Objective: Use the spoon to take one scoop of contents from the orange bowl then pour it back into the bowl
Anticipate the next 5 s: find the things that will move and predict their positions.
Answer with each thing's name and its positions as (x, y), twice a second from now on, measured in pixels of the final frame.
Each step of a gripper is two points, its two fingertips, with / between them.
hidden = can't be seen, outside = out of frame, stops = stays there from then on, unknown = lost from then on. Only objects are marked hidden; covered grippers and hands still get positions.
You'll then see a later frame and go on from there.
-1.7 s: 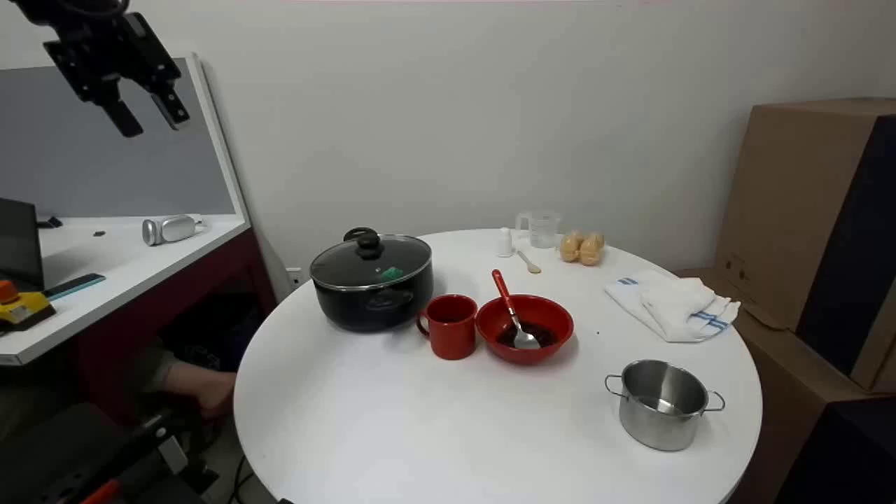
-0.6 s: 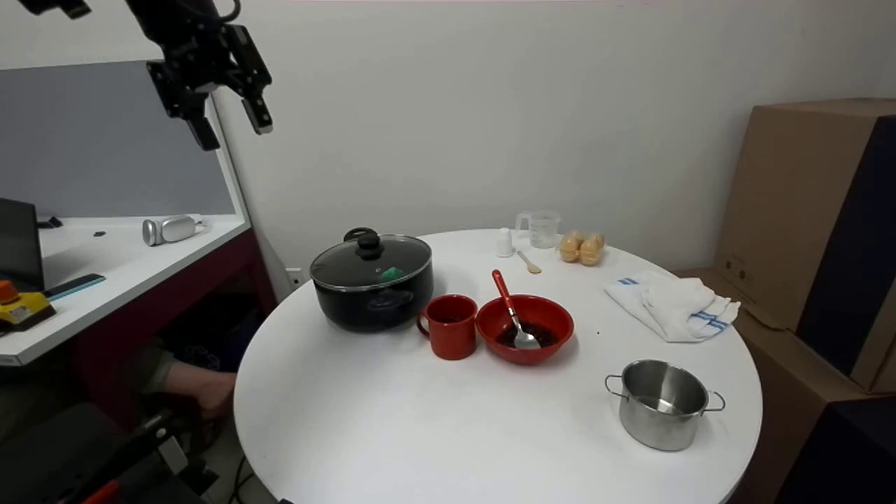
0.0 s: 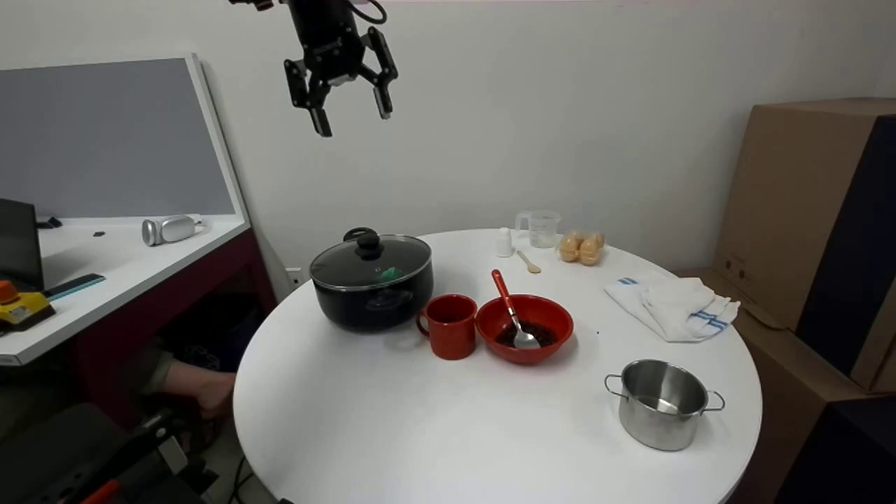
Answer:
gripper: (386, 117)/(332, 135) (437, 146)/(385, 158) (438, 173)/(394, 187) (428, 150)/(384, 165) (420, 149)/(378, 166) (427, 195)/(385, 210) (465, 243)/(419, 257) (494, 258)/(449, 271) (505, 264)/(462, 277) (515, 273)/(475, 287) (511, 286)/(483, 297)

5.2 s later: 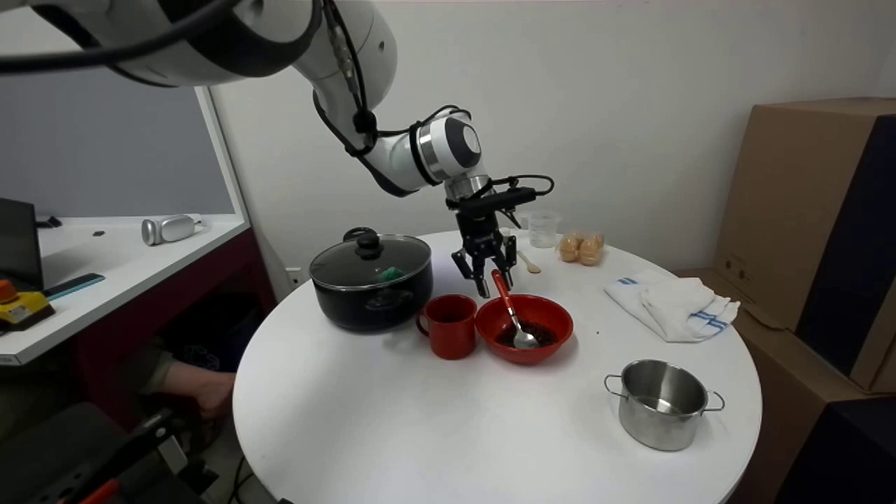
gripper: (508, 289)/(488, 297) (515, 274)/(481, 287) (508, 279)/(480, 289) (495, 286)/(487, 289) (496, 282)/(479, 287) (504, 272)/(467, 281) (514, 274)/(473, 283) (517, 268)/(477, 279) (504, 275)/(472, 284) (496, 284)/(480, 288) (506, 278)/(472, 287)

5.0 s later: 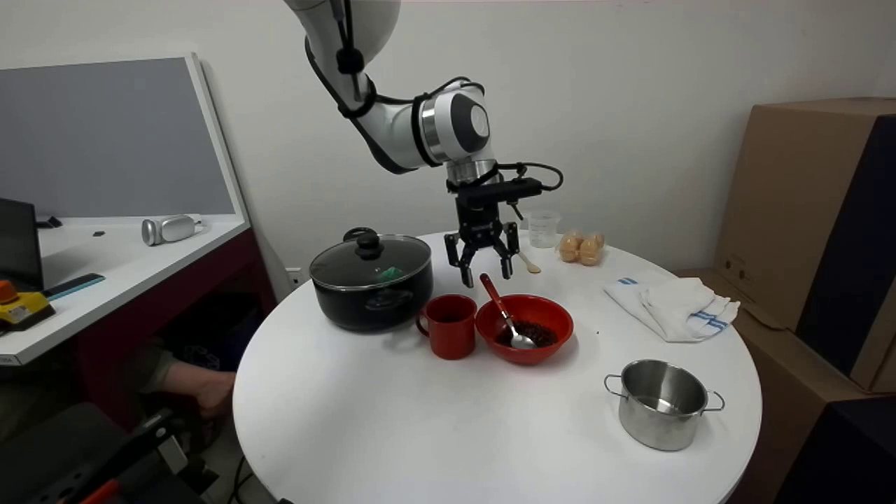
metal spoon with red handle: (507, 314) (505, 314) (503, 311) (497, 305) (488, 299) (492, 295) (491, 289) (484, 288) stops
orange-red bowl: (524, 329) (524, 329) (523, 326) (517, 319) (508, 312) stops
gripper: (506, 278)/(472, 287) (498, 284)/(483, 288) (494, 286)/(486, 288) (488, 279)/(480, 281) (477, 272)/(470, 274) (484, 265)/(476, 266) (484, 249)/(476, 251) (474, 247)/(466, 249) (474, 255)/(466, 255) (483, 260)/(475, 261) (473, 266)/(465, 267)

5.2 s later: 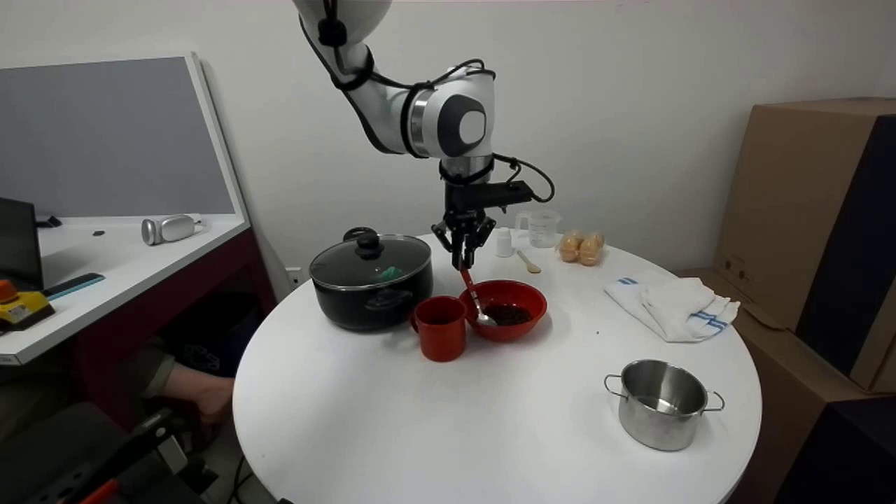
metal spoon with red handle: (475, 294) (477, 297) (487, 302) (489, 302) (497, 292) (499, 270) (500, 242) (501, 214) (494, 225) (483, 255) (474, 275)
gripper: (467, 268)/(459, 269) (467, 273)/(459, 275) (477, 276)/(469, 279) (478, 275)/(470, 277) (483, 262)/(475, 264) (484, 244)/(476, 246) (480, 217)/(472, 220) (481, 188)/(473, 191) (479, 191)/(472, 194) (471, 232)/(464, 234) (465, 246)/(458, 247)

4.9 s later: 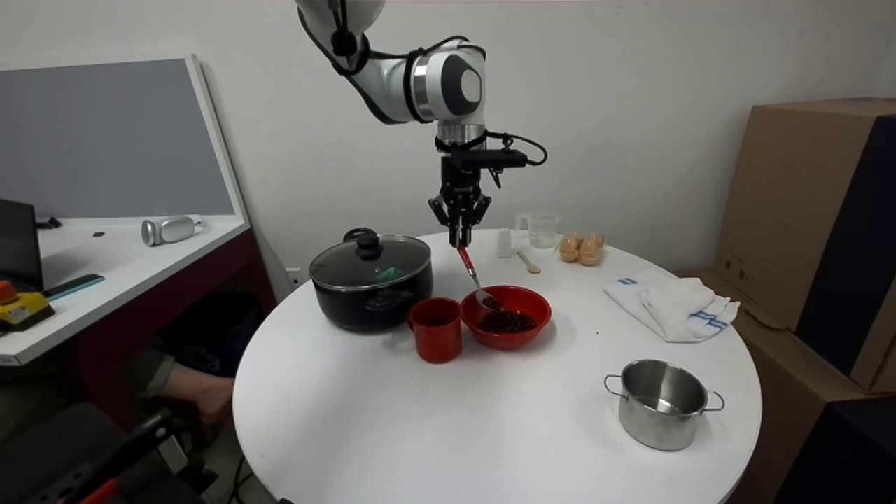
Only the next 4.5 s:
metal spoon with red handle: (475, 277) (471, 270) (471, 254) (468, 254) (461, 268) (465, 277) (473, 284) (481, 291) (487, 296) (491, 299)
gripper: (465, 246)/(458, 247) (465, 239)/(458, 240) (469, 217)/(462, 217) (478, 220)/(470, 219) (459, 236)/(451, 236) (463, 246)/(454, 247) (483, 252)/(474, 253) (482, 265)/(473, 266) (490, 275)/(479, 277) (489, 265)/(455, 269)

